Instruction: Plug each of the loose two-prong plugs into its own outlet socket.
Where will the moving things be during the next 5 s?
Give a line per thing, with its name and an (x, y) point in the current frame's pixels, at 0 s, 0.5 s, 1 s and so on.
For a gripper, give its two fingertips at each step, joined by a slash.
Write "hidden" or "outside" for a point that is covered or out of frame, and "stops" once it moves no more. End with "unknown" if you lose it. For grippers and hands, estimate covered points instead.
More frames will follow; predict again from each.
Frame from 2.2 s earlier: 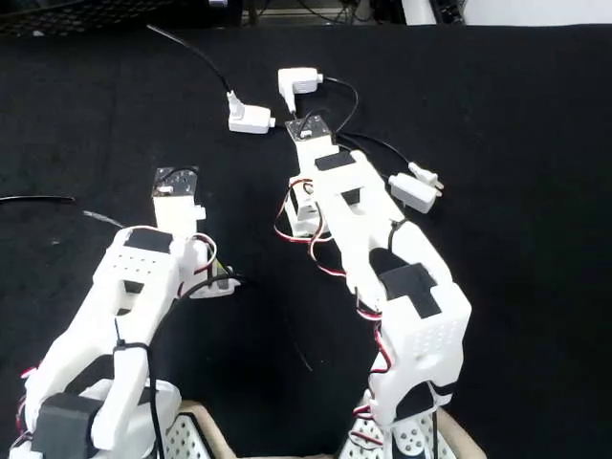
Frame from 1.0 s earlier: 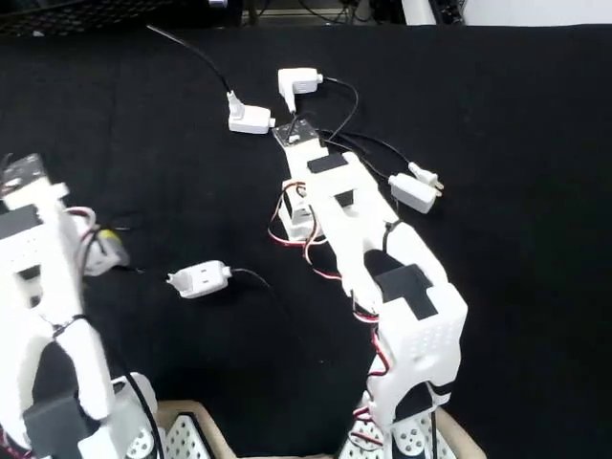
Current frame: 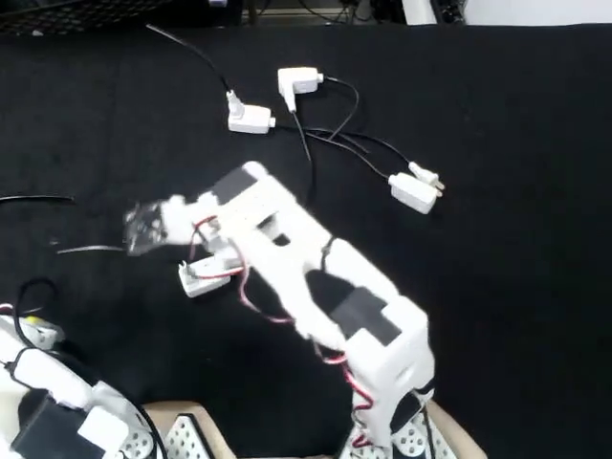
white socket with inserted plug: (206, 275) (210, 246) (215, 217) (220, 187) hidden hidden hidden (267, 98) stops
right gripper: (207, 261)/(209, 289) (210, 232)/(212, 260) (214, 202)/(214, 231) (218, 173)/(216, 202) (263, 103)/(257, 130) (269, 90)/(264, 115) (279, 87)/(271, 117) (389, 81)/(381, 110) (415, 146)/(408, 179) (412, 179)/(402, 207) (418, 183)/(408, 211)

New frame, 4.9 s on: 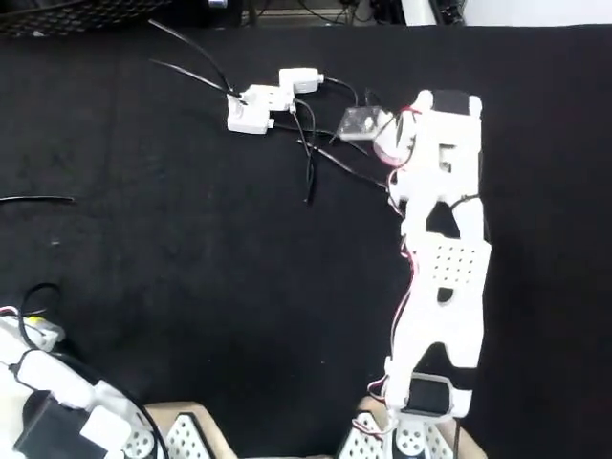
empty white socket with black cord: (412, 198) (406, 203) hidden hidden (238, 294) (237, 294) (237, 295) (226, 293) (212, 257) (222, 239) (237, 240)
right gripper: (419, 182)/(409, 210) (412, 187)/(402, 215) (313, 221)/(312, 248) (230, 253)/(237, 280) (216, 277)/(221, 304) (209, 278)/(214, 305) (204, 278)/(208, 305) (192, 277)/(198, 304) (191, 229)/(195, 256) (250, 203)/(252, 229) (315, 185)/(314, 214)

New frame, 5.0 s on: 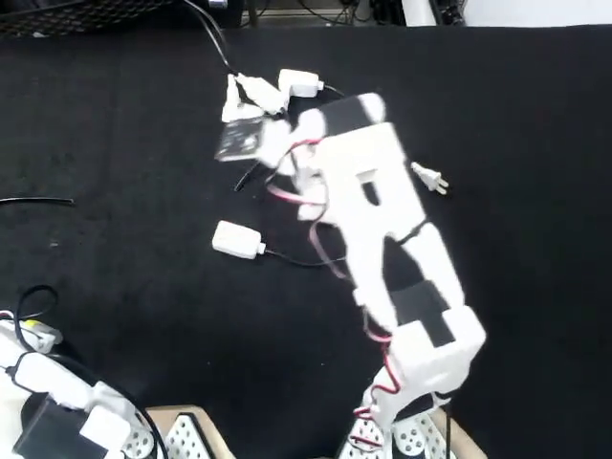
left gripper: (14, 356)/(38, 327) (14, 356)/(38, 327) (14, 356)/(38, 327) (14, 356)/(38, 327) (14, 356)/(38, 327) (14, 356)/(38, 327) (14, 354)/(38, 325) (24, 329)/(55, 303) (72, 313)/(109, 297) (128, 301)/(170, 296) (147, 299)/(195, 296)
right gripper: (315, 185)/(314, 214) (437, 166)/(430, 195) (438, 170)/(428, 193) (429, 168)/(420, 185) (417, 164)/(409, 177) (393, 149)/(387, 162) (295, 168)/(293, 180) (231, 217)/(232, 230) (221, 248)/(223, 261) (221, 273)/(223, 286) (232, 280)/(235, 293)

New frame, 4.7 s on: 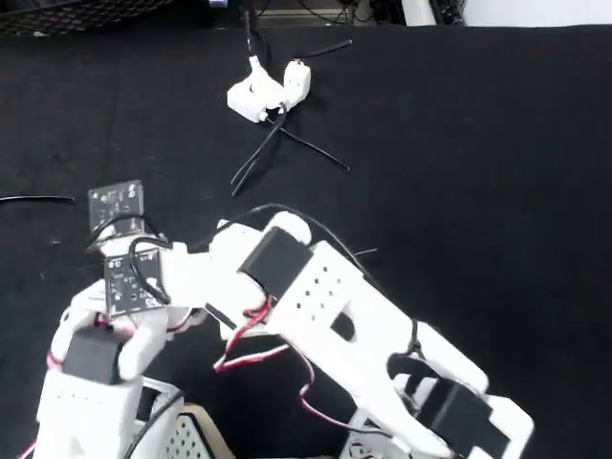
white two-prong plug with black cord: hidden hidden hidden hidden hidden (261, 296) (259, 300) (254, 297) (251, 300) (246, 302) (245, 300)
left gripper: (151, 296)/(195, 296) (144, 300)/(195, 296) (136, 273)/(190, 259) (135, 271)/(187, 254) (135, 268)/(182, 246) (139, 268)/(184, 250) (131, 270)/(178, 254) (117, 275)/(166, 263) (92, 283)/(137, 266) (49, 296)/(88, 267) (47, 298)/(85, 271)
right gripper: (221, 283)/(224, 296) (239, 278)/(242, 291) (268, 260)/(269, 273) (264, 261)/(265, 273) (250, 257)/(251, 271) (249, 256)/(253, 279) (249, 268)/(255, 291) (247, 285)/(254, 306) (244, 291)/(250, 308) (241, 295)/(246, 309) (240, 293)/(244, 307)

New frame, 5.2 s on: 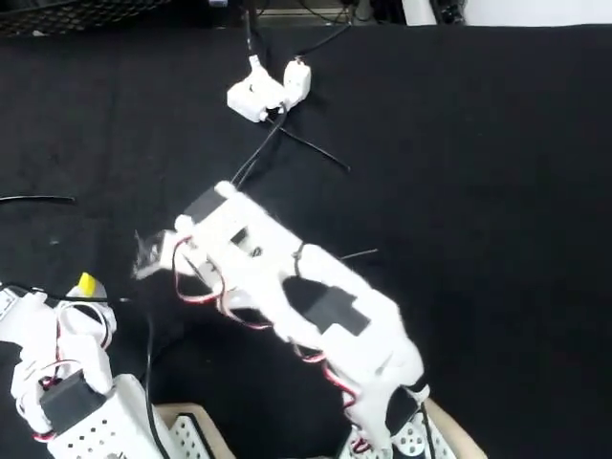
white two-prong plug with black cord: (245, 299) hidden hidden hidden hidden hidden hidden hidden hidden (274, 156) (298, 142)
left gripper: (46, 299)/(84, 273) (46, 299)/(84, 273) (104, 277)/(151, 264) (142, 274)/(191, 269) (157, 273)/(206, 271) (150, 269)/(201, 263) (150, 268)/(207, 256) (150, 267)/(211, 253) (156, 268)/(216, 256) (160, 269)/(218, 260) (158, 270)/(217, 262)
right gripper: (239, 293)/(244, 306) (283, 219)/(285, 231) (251, 229)/(252, 242) (234, 252)/(235, 264) (226, 264)/(228, 276) (225, 263)/(227, 275) (230, 247)/(232, 259) (238, 220)/(238, 232) (252, 182)/(248, 194) (277, 150)/(270, 161) (278, 149)/(270, 159)

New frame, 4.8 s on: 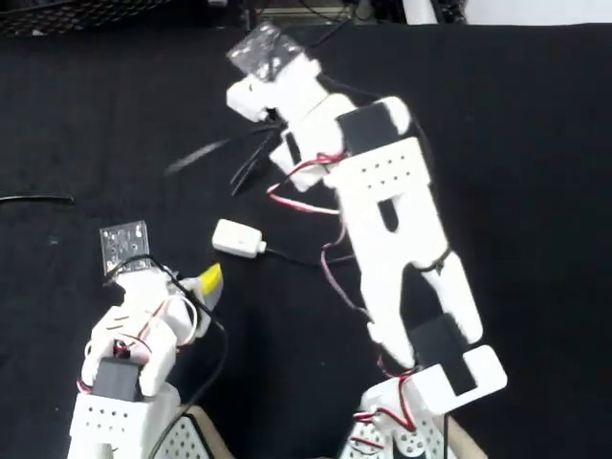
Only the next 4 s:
white two-prong plug with black cord: (298, 142) hidden hidden hidden hidden hidden (205, 221) (203, 223) hidden
left gripper: (161, 271)/(219, 264) (155, 269)/(214, 259) (153, 268)/(212, 256) (155, 268)/(215, 256) (159, 259)/(211, 251) (164, 244)/(203, 243) (168, 229)/(195, 235) (154, 224)/(188, 218) (141, 223)/(178, 208)
right gripper: (301, 136)/(294, 146) (243, 168)/(235, 179) (206, 190)/(199, 200) (204, 195)/(196, 205) (205, 202)/(197, 212) (208, 209)/(200, 220) (211, 217)/(203, 228) (210, 219)/(202, 229) (233, 197)/(225, 207)

